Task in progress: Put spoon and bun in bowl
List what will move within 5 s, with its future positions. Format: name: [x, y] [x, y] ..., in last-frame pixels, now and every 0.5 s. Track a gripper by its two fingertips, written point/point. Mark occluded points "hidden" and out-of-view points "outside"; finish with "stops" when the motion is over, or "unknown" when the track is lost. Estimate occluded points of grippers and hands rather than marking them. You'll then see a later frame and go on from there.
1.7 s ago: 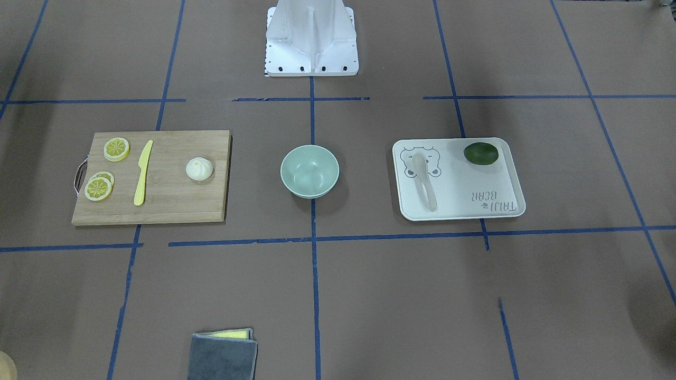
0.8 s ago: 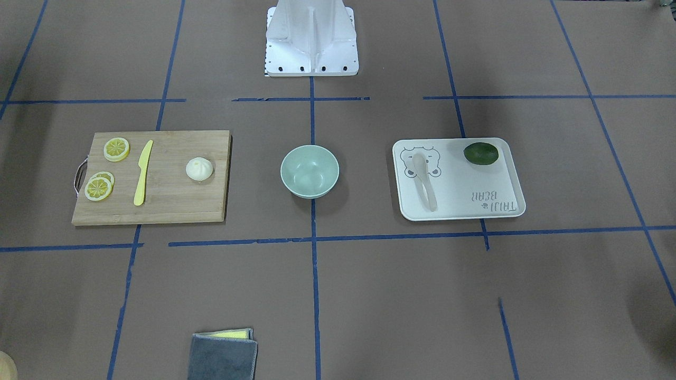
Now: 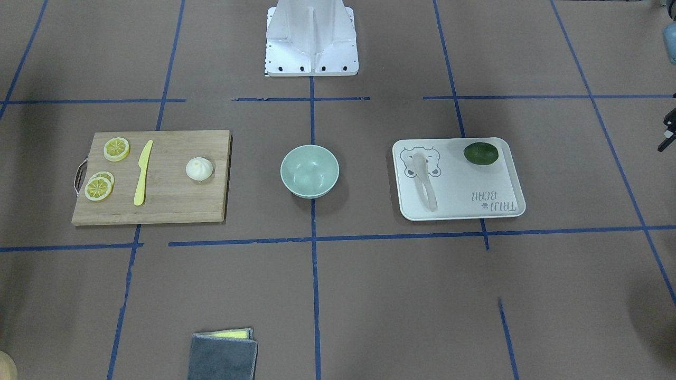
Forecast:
white spoon: [425, 179] [425, 179] [425, 179] [425, 179] [425, 179] [425, 179] [425, 179] [426, 181] [423, 179] [411, 172] [375, 174]
robot's left gripper: outside/[660, 152] [647, 188]/[601, 157] [591, 198]/[547, 173] [525, 192]/[486, 180] [459, 183]/[435, 182] [442, 186]/[424, 187] [437, 187]/[419, 188] [433, 188]/[421, 189] [431, 190]/[424, 190] [411, 178]/[405, 178] [365, 180]/[358, 182]

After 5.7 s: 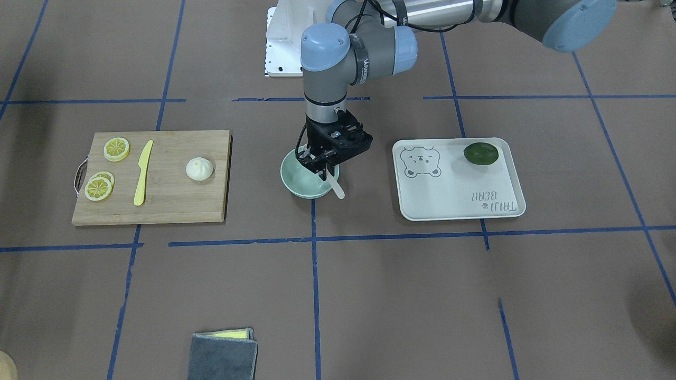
white bun: [199, 169] [199, 169] [199, 169] [199, 169] [199, 169] [199, 169] [199, 169] [218, 169] [250, 171] [282, 172] [297, 176]
robot's left gripper: [328, 178]/[322, 181] [337, 169]/[313, 177] [398, 157]/[358, 154] [555, 185]/[508, 169] outside/[647, 175] outside outside/[675, 126] stops
robot's right gripper: outside outside outside outside [99, 138]/[54, 153] [183, 148]/[142, 157] [215, 163]/[178, 171] [212, 169]/[190, 174] [219, 171]/[215, 172] [276, 168]/[273, 169] [305, 174]/[303, 174]

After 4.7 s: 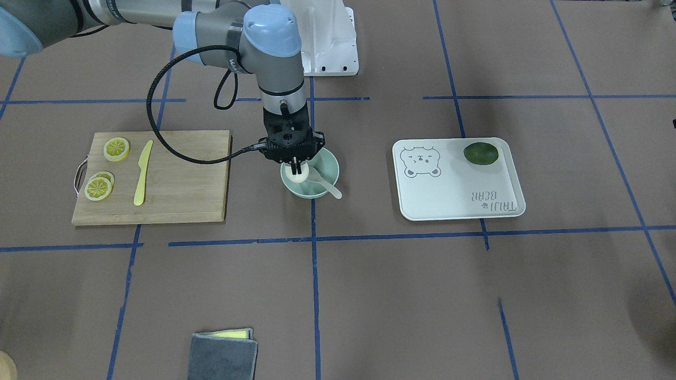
robot's left gripper: outside/[674, 126] outside/[674, 126] outside/[674, 126] outside/[675, 127] outside outside outside/[674, 117] outside outside stops
robot's right gripper: [297, 174]/[295, 174] [312, 172]/[298, 174] [318, 173]/[279, 177] [235, 202]/[189, 212] [59, 206]/[2, 225] outside outside stops

